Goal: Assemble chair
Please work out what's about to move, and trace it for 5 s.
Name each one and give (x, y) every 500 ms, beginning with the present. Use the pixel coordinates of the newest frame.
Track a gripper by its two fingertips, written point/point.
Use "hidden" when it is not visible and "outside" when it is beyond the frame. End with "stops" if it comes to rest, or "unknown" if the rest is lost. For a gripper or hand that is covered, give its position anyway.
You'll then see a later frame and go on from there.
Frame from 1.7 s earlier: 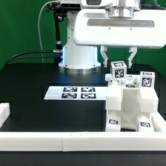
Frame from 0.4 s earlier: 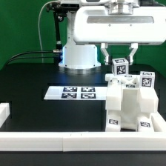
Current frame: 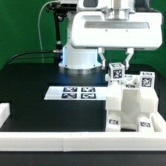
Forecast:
white tagged cube nut: (117, 71) (117, 74) (117, 76) (116, 76) (115, 77) (115, 76) (115, 76) (116, 77) (117, 77) stops
white chair assembly: (131, 104) (133, 104) (133, 105) (133, 105) (133, 105) (133, 105) (134, 105) (134, 105) stops
gripper: (109, 69)/(121, 69) (109, 73)/(121, 74) (108, 74)/(123, 74) (101, 69)/(130, 70) (102, 73)/(131, 74) (104, 74)/(128, 75) (111, 74)/(123, 76) (113, 74)/(122, 77) (112, 74)/(125, 79) (105, 73)/(134, 75) (102, 76)/(132, 75)

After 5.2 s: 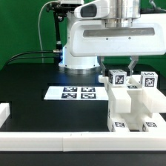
white tagged cube nut: (117, 78) (117, 78) (116, 78) (115, 78) (115, 79) (115, 79) (116, 79) (116, 79) (116, 79) (116, 79) (114, 80)
gripper: (108, 76)/(126, 76) (111, 75)/(124, 76) (117, 74)/(123, 77) (111, 74)/(131, 78) (105, 77)/(133, 78) (113, 77)/(125, 78) (118, 77)/(125, 80) (116, 77)/(126, 80) (105, 77)/(133, 78) (101, 78)/(127, 77) (107, 78)/(120, 78)

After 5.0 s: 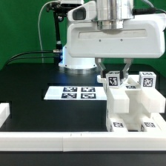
white tagged cube nut: (114, 80) (117, 80) (117, 80) (117, 80) (117, 80) (116, 79) (116, 80) (117, 80) (117, 80) (117, 80) (116, 80)
gripper: (107, 78)/(120, 78) (114, 76)/(119, 79) (113, 76)/(123, 81) (106, 78)/(132, 81) (111, 78)/(127, 81) (117, 78)/(122, 81) (120, 79)/(122, 82) (113, 78)/(132, 82) (104, 78)/(133, 80) (103, 80)/(129, 80) (110, 79)/(123, 80)

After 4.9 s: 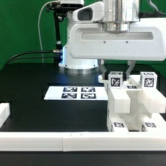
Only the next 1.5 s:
gripper: (110, 79)/(123, 80) (111, 79)/(120, 81) (114, 78)/(117, 81) (118, 78)/(115, 81)

